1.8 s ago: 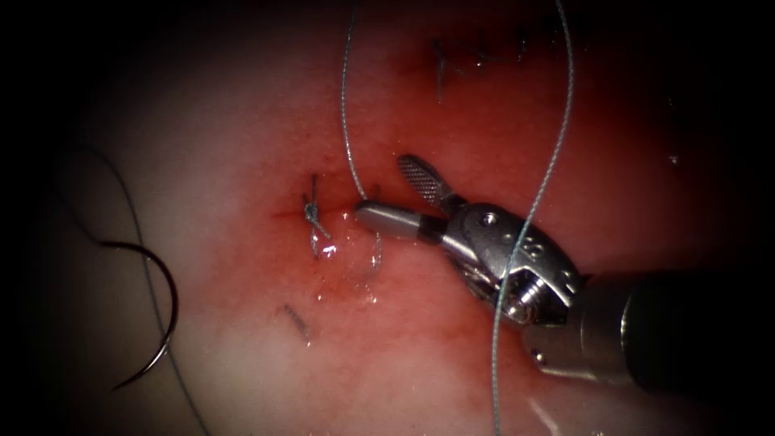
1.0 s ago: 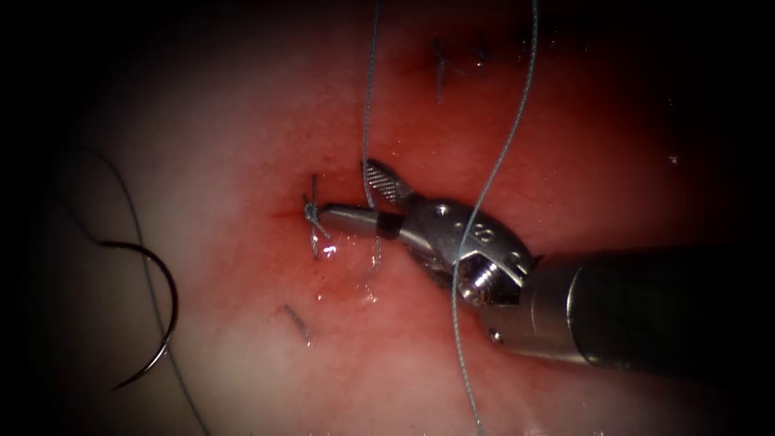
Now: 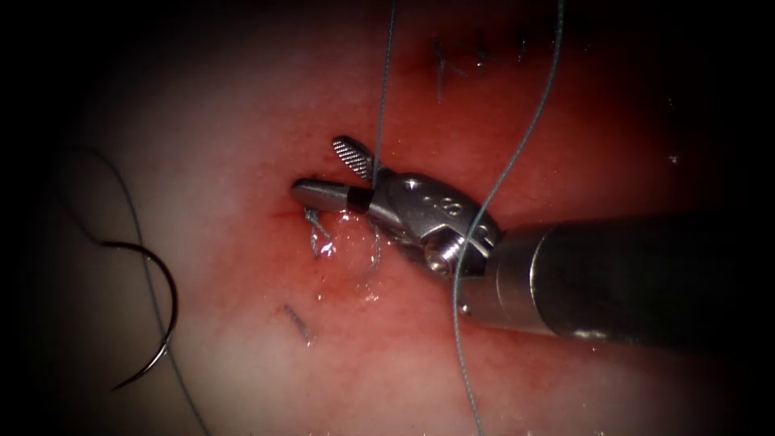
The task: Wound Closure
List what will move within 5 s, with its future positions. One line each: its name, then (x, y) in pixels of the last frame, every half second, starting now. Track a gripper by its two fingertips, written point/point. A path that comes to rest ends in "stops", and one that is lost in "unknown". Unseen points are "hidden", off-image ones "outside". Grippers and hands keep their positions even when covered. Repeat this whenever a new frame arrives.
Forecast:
loose gray suture thread: (533, 97) (540, 114) (547, 130) (566, 145) (589, 150) (588, 142) (598, 125) (596, 113) (590, 106) stops
left gripper: outside outside outside outside outside outside (509, 53)/(511, 63) (444, 19)/(451, 101) (372, 58)/(383, 169) (351, 174)/(357, 273) (378, 250)/(373, 320)
right gripper: (335, 139)/(292, 189) (330, 136)/(300, 170) (324, 132)/(308, 152) (333, 130)/(326, 139) (544, 104)/(505, 148) (635, 102)/(618, 137) (628, 119)/(609, 148) (566, 149)/(544, 195) (523, 165)/(500, 241) (504, 174)/(481, 269) (493, 180)/(471, 274)

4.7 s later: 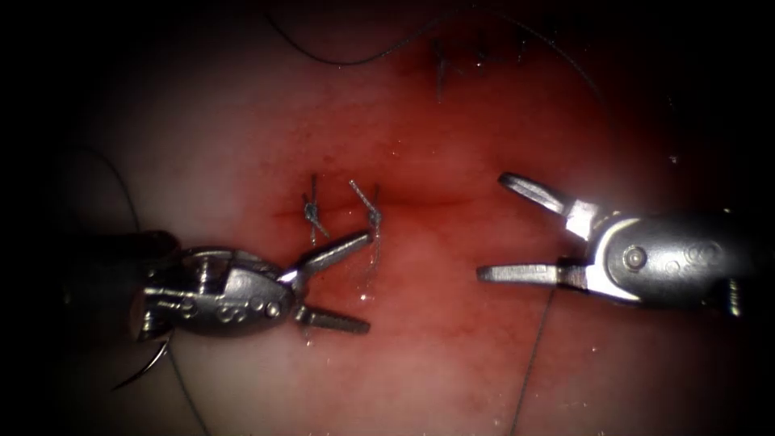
curved suture needle: (157, 309) (157, 309) (157, 309) (157, 309) (157, 309) (157, 309) (157, 309) (157, 309) (158, 309) (156, 302) (143, 282)
short suture tail: (372, 269) (374, 275) (375, 279) (367, 266) (367, 265) (367, 269) (365, 276) (346, 296) (268, 340) (268, 345) (256, 344)
left gripper: (369, 236)/(368, 328) (384, 259)/(377, 315) (379, 277)/(379, 288) (367, 258)/(368, 270) (368, 257)/(368, 270) (370, 259)/(370, 274) (368, 268)/(368, 282) (349, 292)/(348, 304) (273, 333)/(274, 359) (265, 299)/(270, 374) (226, 262)/(234, 358)
right gripper: (500, 179)/(477, 274) (488, 180)/(466, 275) (475, 188)/(454, 282) (437, 213)/(425, 297) (362, 208)/(351, 285) (318, 194)/(313, 270) (290, 199)/(290, 259) (305, 207)/(295, 252) (354, 203)/(331, 278) (358, 206)/(336, 281) (364, 208)/(343, 283)

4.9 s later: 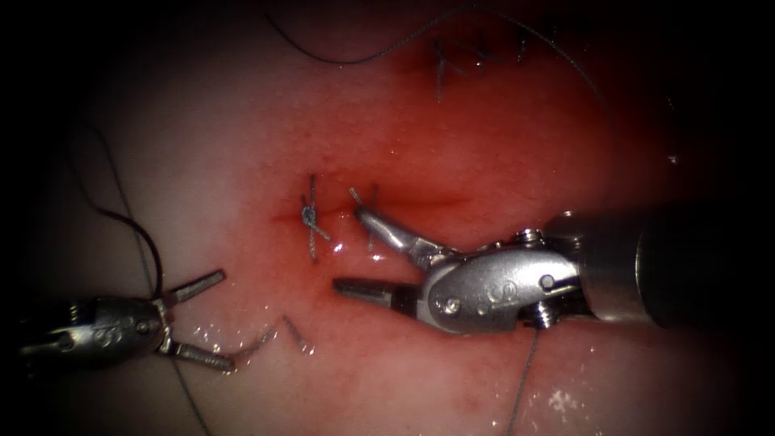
curved suture needle: (143, 281) (144, 284) (145, 288) (145, 288) (147, 289) (179, 248) (231, 179) (282, 163) (332, 183) (359, 192) (383, 196)
gray suture thread with needle: (131, 218) (131, 218) (131, 218) (131, 218) (131, 218) (170, 205) (235, 184) (284, 170) (321, 161) (351, 154) (373, 153)
left gripper: (225, 274)/(232, 366) (227, 218)/(239, 324) (229, 161)/(245, 283) (168, 235)/(185, 340) (133, 290)/(149, 373) (160, 280)/(172, 339) (209, 249)/(217, 279) (259, 246)/(266, 265) (310, 259)/(317, 281) (332, 276)/(341, 295) (346, 275)/(365, 328)
right gripper: (357, 212)/(334, 286) (393, 190)/(379, 274) (429, 169)/(423, 262) (444, 157)/(440, 255) (437, 160)/(433, 258) (447, 159)/(434, 252) (476, 151)/(448, 236) (473, 144)/(429, 221) (449, 138)/(389, 207) (410, 148)/(370, 188) (395, 145)/(366, 172)

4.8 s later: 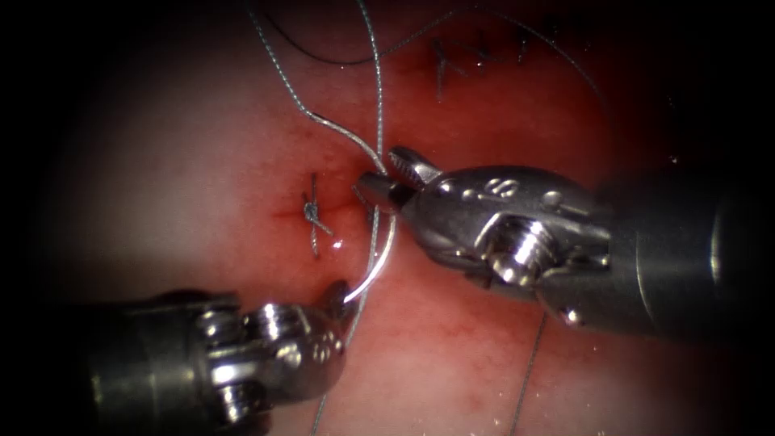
curved suture needle: (372, 197) (400, 195) (426, 195) (446, 207) (465, 218) (442, 233) (392, 231) (379, 219) (377, 206) (373, 198) (403, 192)
gray suture thread with needle: (368, 151) (380, 155) (389, 158) (386, 163) (383, 169) (387, 165) (354, 178) (341, 172) (335, 160) (330, 161) (321, 163)
left gripper: (344, 283)/(355, 302) (349, 261)/(381, 368) (361, 239)/(409, 411) (403, 215)/(446, 358) (446, 191)/(483, 305) (472, 217)/(486, 261) (451, 222)/(454, 235) (438, 210)/(440, 219) (429, 195)/(431, 205) (424, 186)/(426, 195) (398, 157)/(424, 206)
right gripper: (391, 153)/(358, 183) (402, 133)/(378, 157) (411, 118)/(396, 137) (416, 120)/(407, 144) (420, 122)/(418, 151) (400, 127)/(397, 156) (401, 156)/(394, 186) (404, 133)/(384, 184) (406, 95)/(370, 173) (397, 86)/(363, 155) (405, 105)/(391, 133)

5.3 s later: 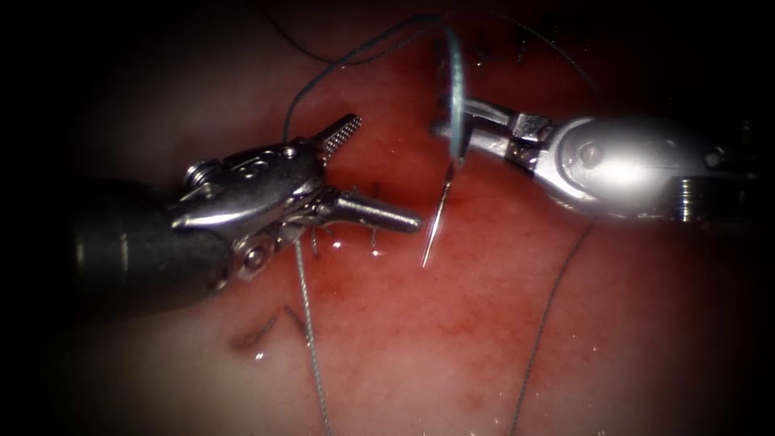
curved suture needle: (451, 179) (470, 148) (456, 129) (443, 139) (439, 149) (436, 163) (426, 207) (428, 211) (430, 202) (421, 182) (406, 208)
loose gray suture thread: (587, 103) (587, 103) (587, 103) (587, 103) (587, 103) (587, 103) (587, 107) (587, 108) (587, 109) (584, 114) (580, 119)
gray suture thread with needle: (312, 148) (329, 170) (335, 193) (338, 207) (336, 211) (337, 218) (343, 248) (346, 248) (345, 237) (327, 212) (320, 228)
left gripper: (358, 117)/(421, 225) (396, 176)/(423, 253) (419, 235)/(429, 269) (424, 249)/(435, 284) (421, 252)/(433, 291) (420, 252)/(432, 292) (420, 246)/(431, 284) (426, 250)/(436, 283) (429, 255)/(439, 284) (414, 252)/(427, 281) (407, 256)/(420, 291)
right gripper: (440, 102)/(431, 126) (447, 90)/(444, 113) (433, 77)/(430, 98) (419, 85)/(417, 109) (415, 94)/(412, 118) (411, 105)/(407, 128) (399, 154)/(397, 175) (402, 160)/(399, 183) (405, 154)/(401, 178) (395, 137)/(391, 160) (377, 165)/(373, 187)

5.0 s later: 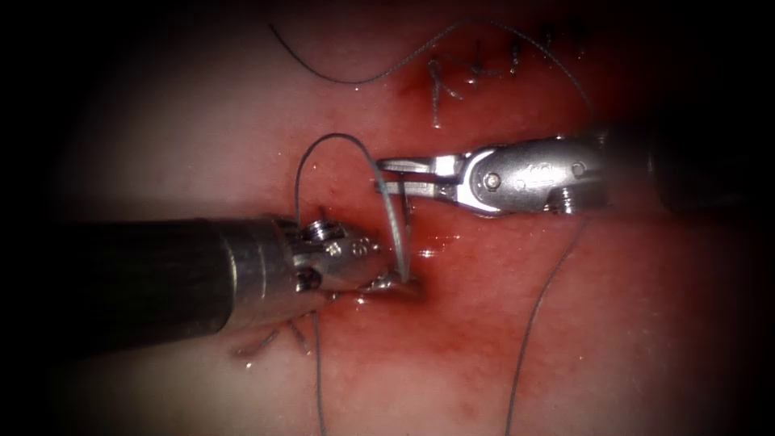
curved suture needle: (406, 208) (420, 188) (419, 170) (414, 154) (411, 156) (407, 145) (400, 151) (403, 199) (401, 219) (398, 240) (401, 236)
gray suture thread with needle: (320, 228) (317, 210) (315, 179) (313, 166) (312, 163) (312, 163) (312, 163) (326, 157) (320, 159) (314, 161) (325, 157)
left gripper: (407, 256)/(420, 291) (404, 257)/(417, 293) (404, 257)/(417, 293) (404, 257)/(417, 292) (403, 257)/(416, 292) (403, 257)/(415, 292) (403, 257)/(415, 293) (401, 259)/(413, 297) (395, 259)/(408, 298) (390, 259)/(403, 299) (389, 259)/(401, 298)
right gripper: (377, 165)/(373, 187) (391, 155)/(389, 177) (396, 130)/(394, 150) (393, 122)/(391, 135) (389, 127)/(386, 141) (384, 122)/(381, 136) (374, 134)/(373, 143) (380, 179)/(380, 187) (373, 184)/(374, 211) (366, 189)/(368, 235) (395, 116)/(380, 178)

